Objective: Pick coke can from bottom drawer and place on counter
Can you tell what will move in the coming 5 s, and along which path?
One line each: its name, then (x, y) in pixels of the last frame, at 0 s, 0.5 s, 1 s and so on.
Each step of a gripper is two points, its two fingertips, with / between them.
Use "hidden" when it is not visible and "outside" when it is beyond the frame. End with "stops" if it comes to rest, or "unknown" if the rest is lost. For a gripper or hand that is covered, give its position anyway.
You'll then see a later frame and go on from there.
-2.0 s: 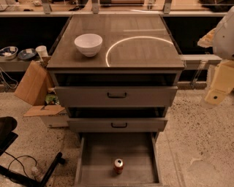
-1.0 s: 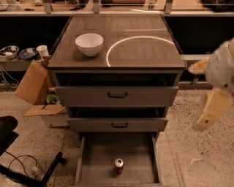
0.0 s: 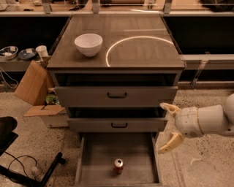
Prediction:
robot gripper with yellow fingers: (161, 105)/(159, 152) (156, 106)/(151, 150) (149, 110)/(144, 152) (133, 120)/(128, 159) (128, 127)/(122, 164) (126, 135)/(120, 169) (125, 141)/(118, 174) (124, 144)/(118, 176) (124, 145)/(120, 175) (124, 145)/(121, 175) (122, 147)/(120, 176)

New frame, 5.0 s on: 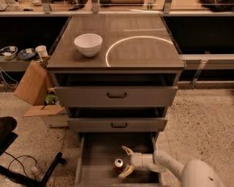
red coke can: (118, 166) (118, 166) (119, 166) (120, 166) (124, 167) (127, 167) (132, 161) (139, 139) (146, 118) (148, 113) (154, 98)
robot gripper with yellow fingers: (122, 147)/(120, 176) (119, 151)/(117, 177) (117, 156)/(115, 173) (117, 158)/(116, 170) (121, 158)/(120, 171) (124, 158)/(123, 171) (129, 150)/(128, 165) (135, 130)/(134, 143) (141, 108)/(140, 121) (143, 104)/(141, 116) (148, 89)/(146, 100)

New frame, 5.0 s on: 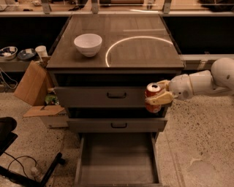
red coke can: (154, 98) (160, 71) (169, 44) (173, 34) (169, 31) (161, 24) (151, 15) (141, 13) (136, 15) (133, 20) (131, 25)
robot gripper with yellow fingers: (148, 89)/(146, 100) (155, 63)/(152, 72) (162, 37)/(160, 43) (166, 28)/(164, 33) (163, 25)/(161, 29) (156, 18)/(154, 22) (145, 9)/(143, 12) (135, 6)/(132, 8) (130, 8)/(128, 11) (128, 13)/(125, 16) (126, 17)/(123, 20)

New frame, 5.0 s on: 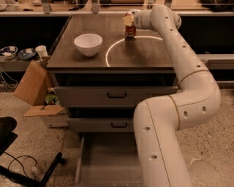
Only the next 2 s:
robot gripper with yellow fingers: (126, 17)/(123, 20) (126, 17)/(123, 20) (127, 14)/(120, 21) (129, 11)/(116, 20) (133, 4)/(120, 11)

